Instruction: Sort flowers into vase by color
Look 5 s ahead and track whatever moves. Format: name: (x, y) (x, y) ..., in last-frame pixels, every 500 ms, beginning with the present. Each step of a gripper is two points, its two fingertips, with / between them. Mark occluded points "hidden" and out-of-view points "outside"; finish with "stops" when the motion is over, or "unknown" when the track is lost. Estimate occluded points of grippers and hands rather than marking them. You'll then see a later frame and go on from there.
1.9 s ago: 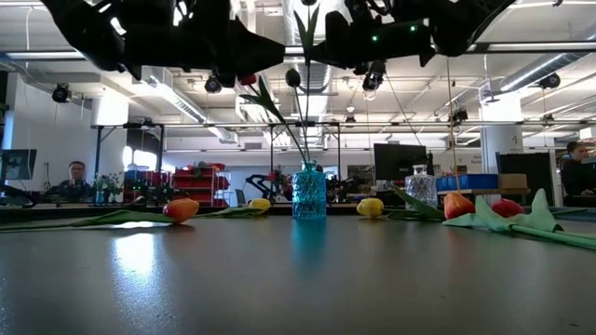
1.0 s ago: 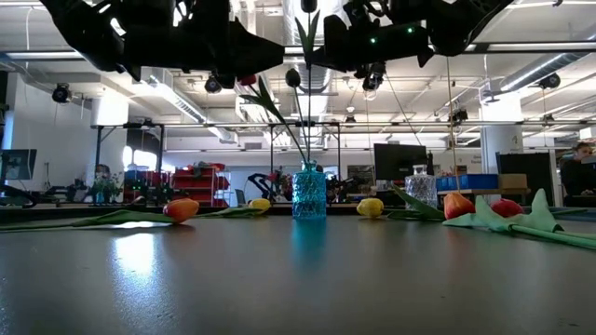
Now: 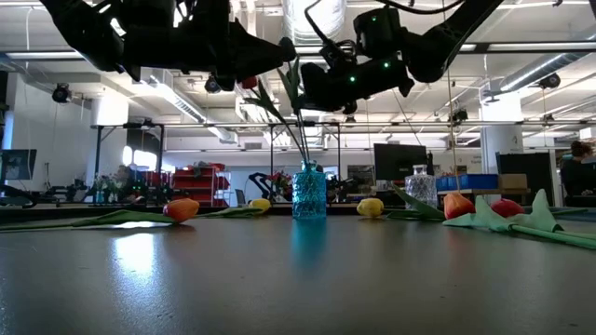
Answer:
red tulip: (540, 220) (540, 220) (540, 220) (540, 220) (540, 220) (540, 220) (540, 220) (540, 220) (532, 213) (513, 195) (416, 93)
orange tulip: (503, 222) (503, 222) (503, 222) (503, 222) (503, 222) (503, 222) (503, 222) (503, 222) (497, 222) (482, 222) (490, 222)
left gripper: (284, 49)/(282, 61) (284, 51)/(282, 63) (283, 54)/(282, 66) (272, 61)/(269, 73) (256, 78)/(255, 88) (261, 96)/(258, 101) (257, 99)/(254, 104) (253, 102)/(251, 106) (250, 104)/(248, 109) stops
right gripper: (294, 100)/(297, 103) (304, 103)/(303, 105) (308, 101)/(303, 99) (329, 88)/(320, 83) (426, 114)/(418, 110) (507, 154)/(544, 160) (512, 184)/(551, 187) (518, 213)/(557, 214) (514, 222)/(545, 221) (496, 200)/(503, 199) (407, 87)/(411, 86)

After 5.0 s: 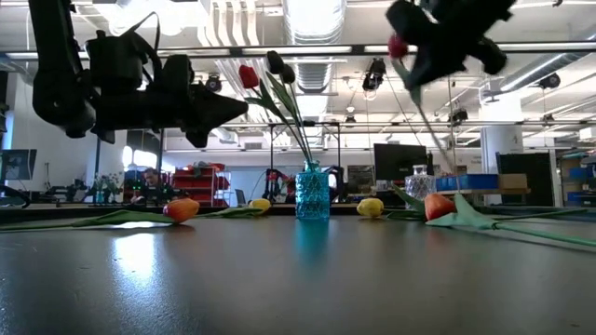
red tulip: (416, 93) (327, 30) (316, 39) (311, 53) (308, 61) (304, 81) (304, 97) (307, 107) (304, 102) (294, 100) (288, 99)
left gripper: (248, 104)/(247, 110) (249, 102)/(247, 108) (249, 103)/(247, 109) (249, 103)/(247, 109) (249, 103)/(247, 109) (249, 105)/(247, 111) (249, 106)/(247, 112) (249, 106)/(247, 112) (249, 106)/(247, 112) (249, 107)/(247, 113) (247, 131)/(245, 136)
right gripper: (407, 87)/(411, 86) (324, 22)/(328, 22) (314, 24)/(318, 25) (308, 39)/(312, 40) (304, 45)/(308, 47) (299, 66)/(304, 68) (298, 82)/(303, 84) (302, 95)/(307, 96) (306, 89)/(308, 89) (325, 81)/(319, 79) (361, 73)/(351, 69)

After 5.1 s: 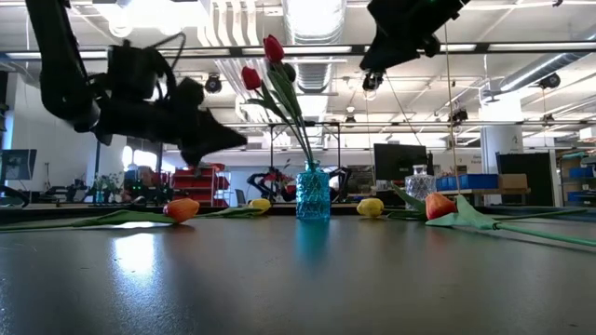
yellow tulip: (226, 212) (226, 212) (226, 212) (218, 205) (181, 156) (173, 71) (206, 48) (236, 31) (250, 35) (298, 39) (368, 43)
left gripper: (247, 139)/(245, 143) (216, 193)/(222, 188) (223, 217)/(227, 213) (212, 210)/(216, 208) (190, 155)/(192, 153) (186, 53)/(184, 56) (217, 24)/(215, 26) (244, 0)/(242, 3) (256, 2)/(254, 6) (259, 14)/(258, 21) (256, 33)/(256, 45)
right gripper: (370, 72)/(360, 67) (371, 83)/(361, 79) (372, 87)/(363, 83) (372, 85)/(364, 82) (375, 77)/(367, 72) (369, 67)/(360, 57) (307, 47)/(297, 33) (258, 29)/(248, 14) (257, 21)/(256, 15) (297, 28)/(300, 27) (365, 46)/(369, 46)

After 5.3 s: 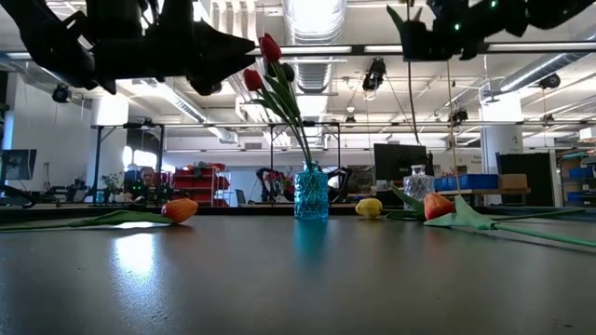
yellow tulip: (410, 45) (412, 64) (413, 84) (408, 96) (402, 109) (396, 121) stops
orange tulip: (490, 222) (490, 222) (490, 222) (490, 222) (490, 222) (490, 222) (490, 222) (490, 222) (490, 222) (476, 222) (434, 131)
left gripper: (254, 44)/(255, 60) (256, 43)/(257, 59) (257, 42)/(258, 59) (257, 48)/(258, 64) (257, 55)/(257, 70) (257, 61)/(257, 75) (252, 71)/(252, 84) (248, 80)/(247, 93) (244, 88)/(244, 100) stops
right gripper: (405, 57)/(410, 58) (407, 71)/(412, 72) (409, 86)/(413, 87) (408, 95)/(414, 95) (408, 104)/(414, 103) (407, 114)/(414, 111) (422, 144)/(439, 143) (437, 175)/(464, 175) (455, 214)/(488, 211) (463, 225)/(475, 224) (412, 119)/(417, 119)

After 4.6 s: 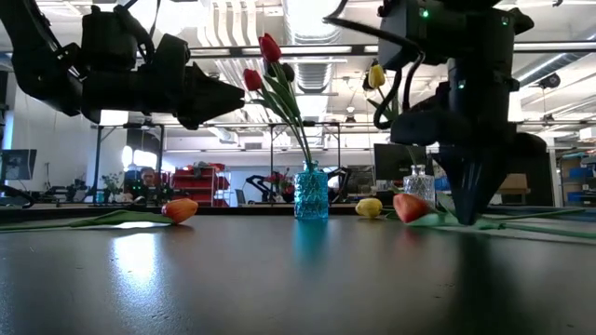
orange tulip: (473, 221) (424, 108) (439, 54) (411, 55) (411, 50) (406, 75) (396, 92) (400, 102) (403, 111) (404, 122) (402, 120)
left gripper: (244, 91)/(244, 102) (244, 91)/(244, 102) (244, 90)/(244, 102) (244, 89)/(244, 101) (244, 88)/(244, 100) (244, 88)/(244, 100) (244, 88)/(244, 100) (244, 88)/(244, 100) (244, 89)/(244, 101) (245, 98)/(245, 108) (228, 128)/(228, 133)
right gripper: (464, 224)/(470, 224) (399, 93)/(404, 92) (427, 44)/(432, 43) (402, 40)/(407, 39) (406, 46)/(411, 45) (399, 67)/(406, 66) (387, 85)/(394, 84) (389, 95)/(396, 93) (390, 100)/(401, 97) (396, 98)/(411, 96) (409, 94)/(415, 92)

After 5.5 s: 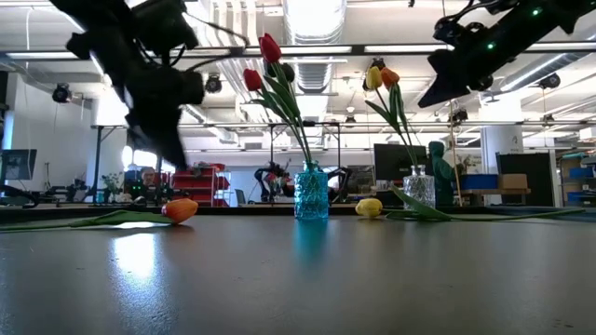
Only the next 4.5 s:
yellow tulip: (428, 212) (428, 212) (428, 212) (429, 212) (425, 197) (414, 123) (411, 45) (413, 63) (415, 81) (417, 88)
left gripper: (182, 171)/(186, 167) (172, 183)/(177, 177) (163, 195)/(168, 188) (163, 196)/(168, 185) (177, 183)/(180, 164) (179, 181)/(181, 163) (181, 179)/(183, 162) stops
right gripper: (422, 107)/(418, 103) (426, 138)/(422, 135) (430, 170)/(425, 167) (428, 199)/(423, 197) (413, 200)/(409, 198) (402, 120)/(401, 118) (403, 30)/(408, 29) (407, 47)/(412, 46) (410, 63)/(415, 63) (412, 71)/(417, 71)

